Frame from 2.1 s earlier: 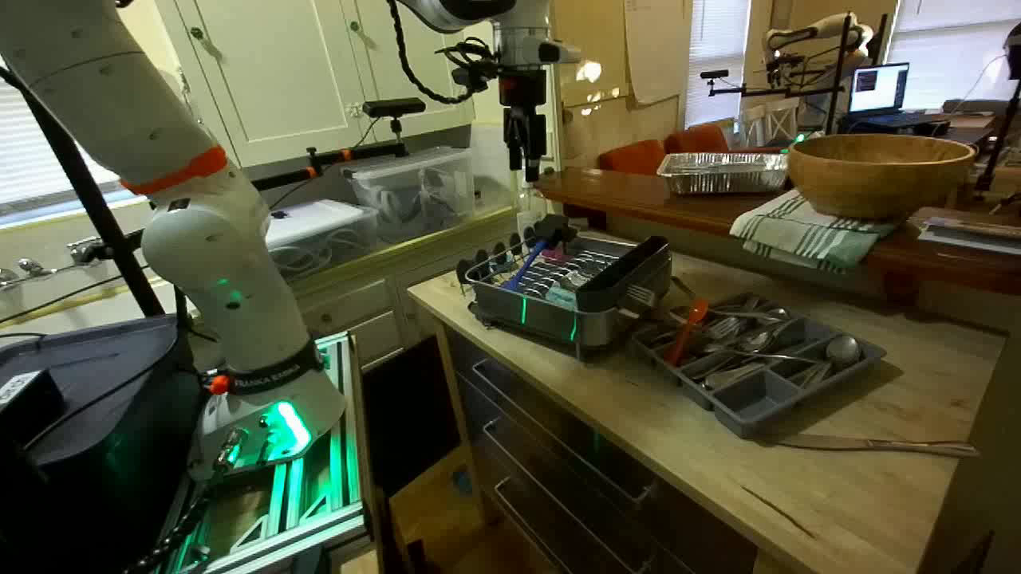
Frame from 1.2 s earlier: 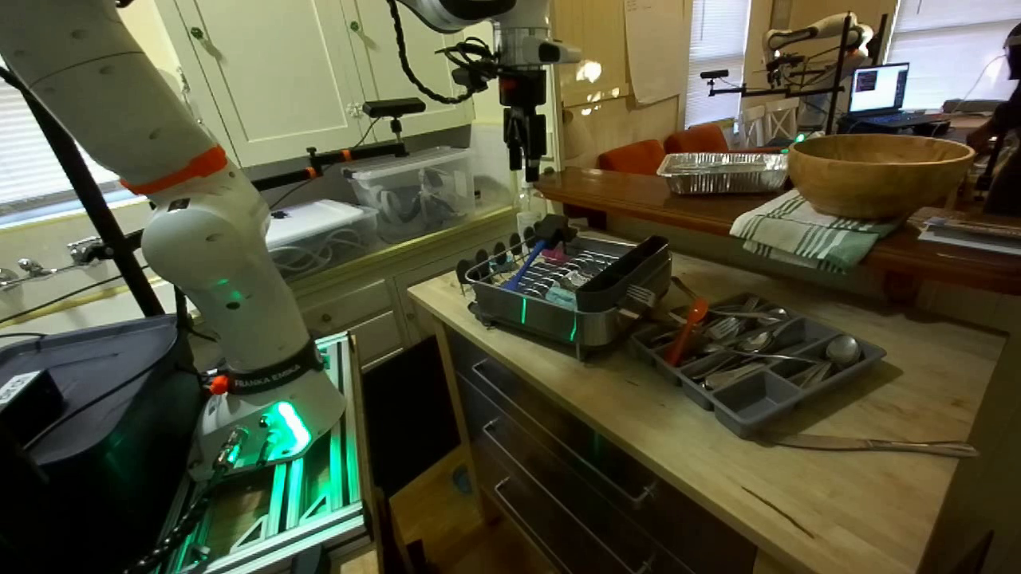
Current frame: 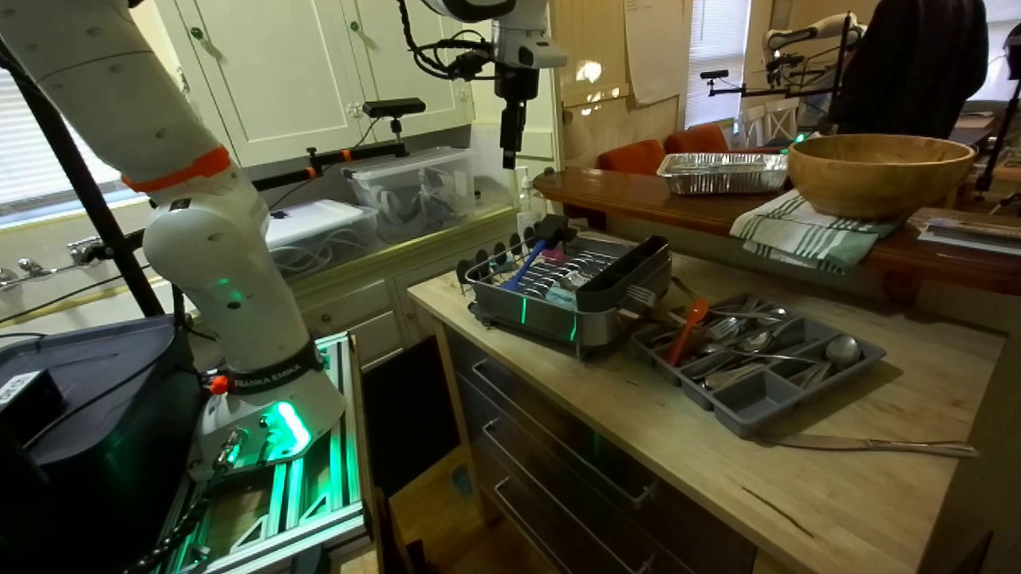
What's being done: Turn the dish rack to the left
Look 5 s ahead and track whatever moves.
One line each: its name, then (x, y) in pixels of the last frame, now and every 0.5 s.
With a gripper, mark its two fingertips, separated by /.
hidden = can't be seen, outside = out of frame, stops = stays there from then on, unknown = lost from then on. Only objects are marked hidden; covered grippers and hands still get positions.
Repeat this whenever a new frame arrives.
gripper: (510, 169)/(516, 153) (513, 174)/(533, 163) (504, 175)/(532, 170) (504, 174)/(532, 169) (505, 176)/(534, 171) (525, 203)/(550, 193) (529, 227)/(554, 218) (529, 230)/(555, 222) (534, 262)/(552, 251) (546, 287)/(564, 273) (554, 289)/(572, 274)

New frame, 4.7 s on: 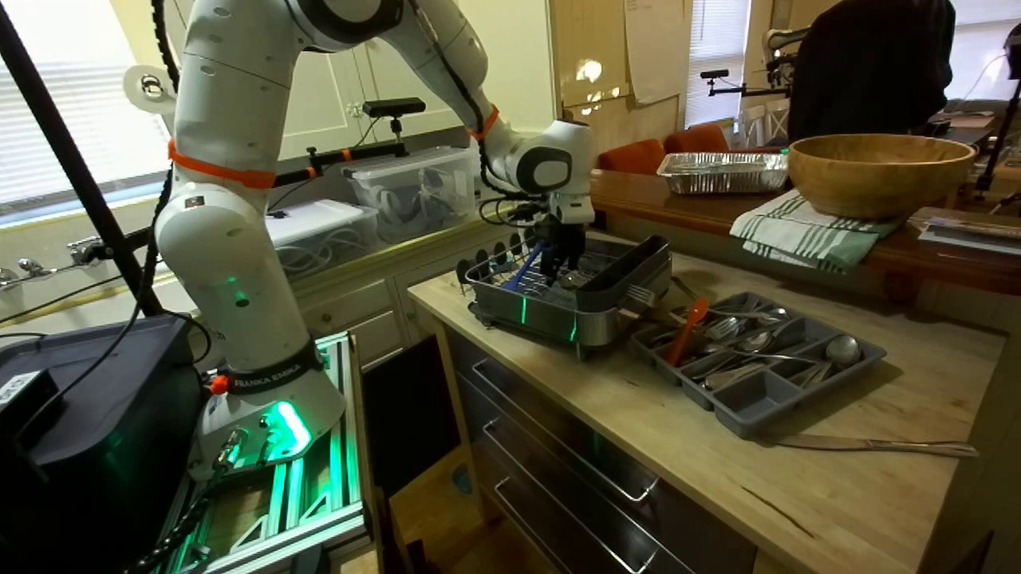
gray metal dish rack: (570, 289) (570, 289) (569, 289) (568, 289) (568, 289) (570, 289) (574, 287) (572, 276) (570, 268) (583, 269) (595, 273)
gripper: (552, 289)/(571, 274) (553, 289)/(571, 274) (552, 291)/(565, 280) (550, 294)/(561, 284) (550, 294)/(561, 285) (553, 298)/(562, 289) (563, 294)/(570, 285) (564, 278)/(568, 270) (557, 272)/(560, 265) (573, 276)/(571, 270) (584, 282)/(577, 276)

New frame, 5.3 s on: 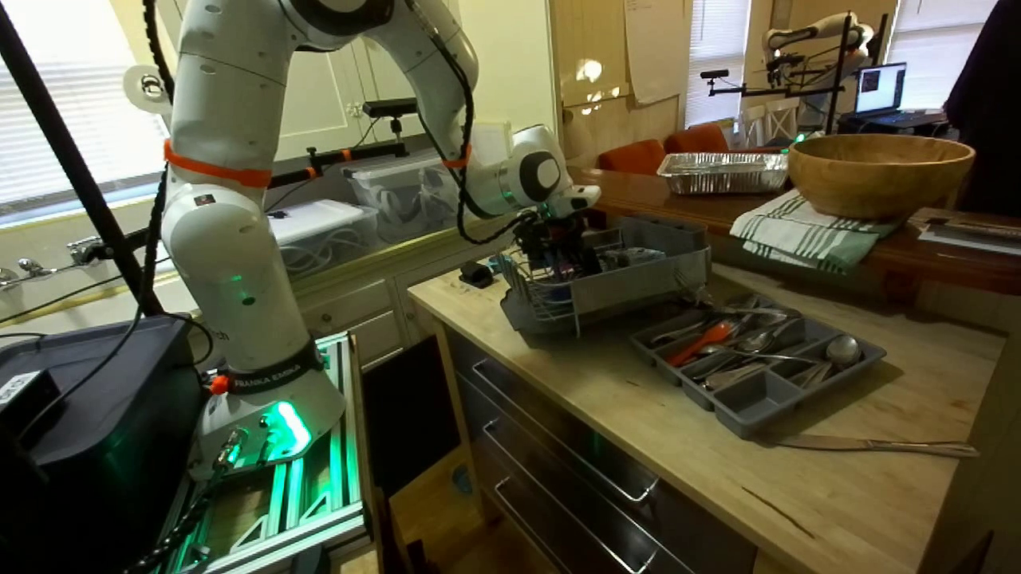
gripper: (594, 286)/(583, 280) (594, 286)/(582, 278) (593, 286)/(580, 279) (593, 281)/(577, 277) (597, 279)/(581, 275) (601, 278)/(584, 273) (602, 277)/(585, 273) (602, 276)/(585, 272) (603, 273)/(585, 269) (604, 274)/(586, 269) (612, 272)/(589, 266)

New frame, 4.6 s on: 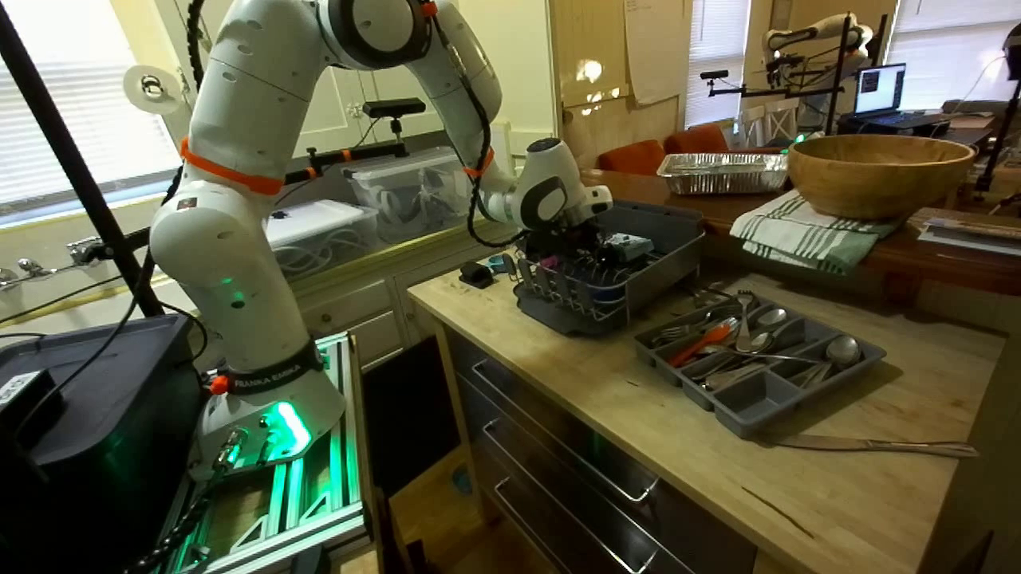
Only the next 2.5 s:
gripper: (605, 274)/(588, 269) (614, 270)/(588, 264) (617, 267)/(588, 260) (607, 267)/(580, 258) (612, 258)/(586, 250) (621, 253)/(593, 244)

